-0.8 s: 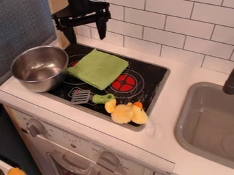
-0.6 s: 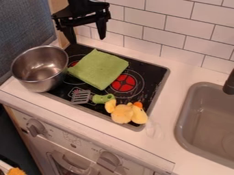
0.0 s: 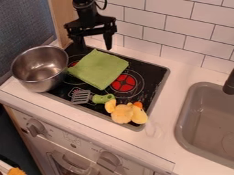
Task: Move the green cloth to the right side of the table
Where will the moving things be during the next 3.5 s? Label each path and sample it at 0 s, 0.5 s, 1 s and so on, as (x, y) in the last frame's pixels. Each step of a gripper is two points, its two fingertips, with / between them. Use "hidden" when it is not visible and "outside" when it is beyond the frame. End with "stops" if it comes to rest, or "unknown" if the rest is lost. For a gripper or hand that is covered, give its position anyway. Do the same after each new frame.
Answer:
green cloth: (99, 69) (99, 69) (103, 68) (117, 68) (136, 70) (156, 71) (159, 71) (159, 71)
black robot gripper: (82, 51)/(109, 50) (84, 64)/(108, 64) (90, 65)/(113, 66) (106, 66)/(128, 69) (128, 67)/(151, 72) (151, 67)/(173, 75) (153, 66)/(174, 74) (151, 54)/(174, 61)

